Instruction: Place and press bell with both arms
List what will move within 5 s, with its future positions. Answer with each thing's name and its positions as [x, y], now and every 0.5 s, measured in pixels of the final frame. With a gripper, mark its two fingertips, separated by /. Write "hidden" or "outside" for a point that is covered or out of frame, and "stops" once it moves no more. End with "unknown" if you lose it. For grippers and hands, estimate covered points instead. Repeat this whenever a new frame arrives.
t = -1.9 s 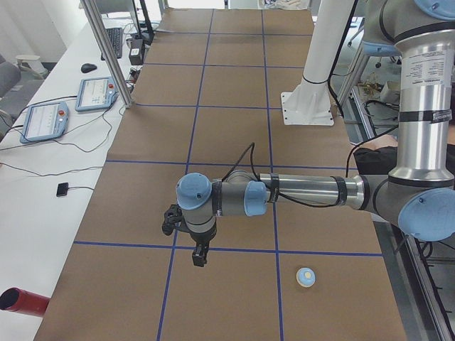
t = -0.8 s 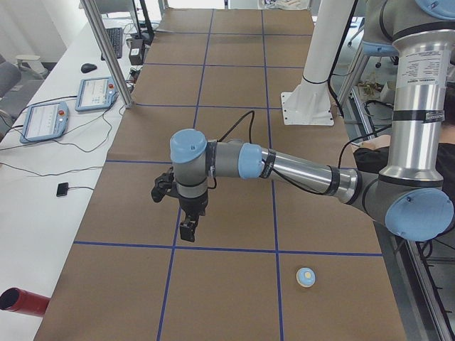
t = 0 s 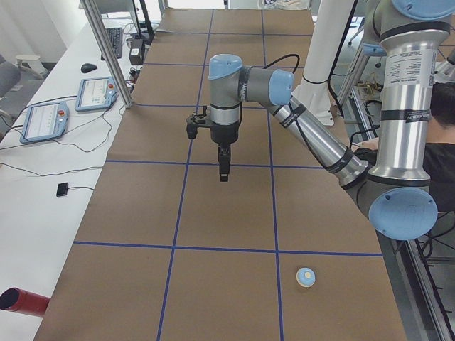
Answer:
robot's left gripper: [224, 181]/[224, 164] [239, 166]/[233, 151] [254, 159]/[242, 150] [275, 160]/[258, 157] [296, 169]/[273, 170] [315, 182]/[291, 185] [323, 198]/[301, 200] [325, 225]/[302, 226] [327, 245]/[303, 246] [325, 265]/[301, 265] [325, 271]/[301, 270]

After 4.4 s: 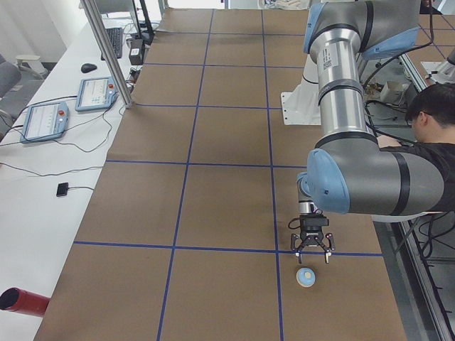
small blue bell: [306, 277] [306, 277] [306, 277] [306, 277] [306, 277] [305, 277] [303, 277] [302, 278] [298, 278] [287, 265] [275, 251]
robot's left gripper: [325, 263]/[301, 263] [325, 270]/[301, 270] [325, 274]/[300, 273] [324, 275]/[299, 275] [320, 277]/[296, 276] [314, 278]/[289, 276] [312, 276]/[288, 275] [311, 276]/[288, 275] [309, 281]/[292, 280] [311, 277]/[293, 276] [293, 256]/[275, 255]

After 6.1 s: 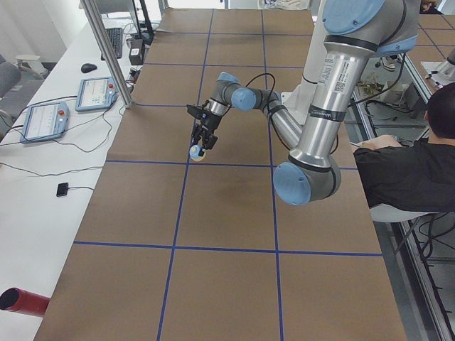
small blue bell: [197, 153] [193, 127] [189, 104] [192, 102] [194, 99] [196, 98] [197, 101] [197, 104] [199, 104] stops
robot's left gripper: [200, 156]/[193, 150] [189, 124]/[187, 117] [189, 108]/[190, 99] [197, 100]/[199, 91] [196, 101]/[198, 92] [195, 101]/[197, 93] [195, 106]/[197, 98] [196, 107]/[198, 100] [198, 106]/[200, 99] [200, 106]/[203, 96] [195, 99]/[200, 89]

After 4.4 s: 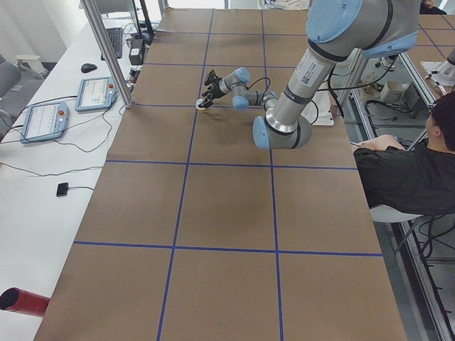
robot's left gripper: [200, 106]/[203, 96] [197, 100]/[201, 90] [183, 94]/[189, 84] [174, 98]/[180, 87] [172, 111]/[179, 99] [169, 137]/[179, 125] [167, 164]/[179, 151] [167, 174]/[179, 160] stops
robot's right gripper: outside outside [209, 6]/[207, 1] [202, 25]/[202, 22] [203, 48]/[203, 48] [196, 67]/[196, 67] [193, 83]/[193, 83] [192, 93]/[192, 93] [195, 97]/[195, 97] stops

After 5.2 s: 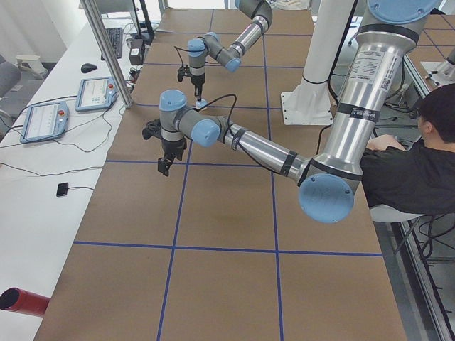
robot's left gripper: [167, 175]/[179, 160] [167, 175]/[179, 161] [166, 177]/[179, 162] [166, 200]/[180, 183] [180, 237]/[193, 215] [190, 254]/[201, 229] [192, 251]/[201, 226] [193, 249]/[202, 224] [193, 251]/[202, 225] stops
robot's right gripper: [199, 99]/[199, 99] [197, 97]/[197, 97] [193, 83]/[194, 82] [200, 55]/[202, 48] [210, 30]/[208, 23] [219, 11]/[217, 5] [224, 9]/[222, 4] stops

